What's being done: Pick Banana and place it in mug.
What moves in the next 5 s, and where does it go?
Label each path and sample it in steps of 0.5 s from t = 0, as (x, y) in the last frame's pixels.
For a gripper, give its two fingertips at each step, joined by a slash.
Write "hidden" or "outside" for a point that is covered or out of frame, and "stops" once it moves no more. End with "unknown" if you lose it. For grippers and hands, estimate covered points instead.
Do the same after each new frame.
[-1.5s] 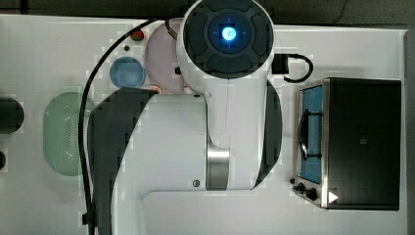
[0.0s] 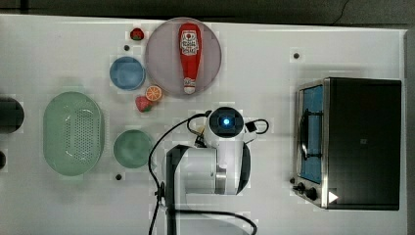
peeled yellow banana: (210, 130) hidden hidden (220, 130) hidden hidden hidden hidden hidden (137, 147) hidden
robot gripper: (205, 129)/(232, 123) (202, 132)/(226, 122) (210, 132)/(221, 126) (217, 133)/(227, 127) (214, 134)/(225, 128) (174, 137)/(187, 130) (119, 148)/(134, 141) (118, 149)/(134, 142) (121, 148)/(139, 142) (126, 143)/(149, 138) (173, 127)/(192, 137)

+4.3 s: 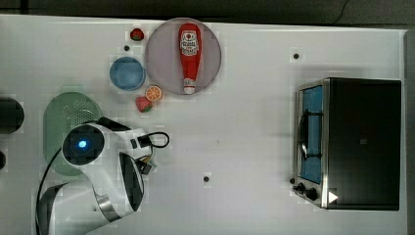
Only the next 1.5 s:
robot gripper: (123, 147)/(143, 142) (135, 135)/(163, 132) (236, 114)/(242, 147) (293, 119)/(292, 158)

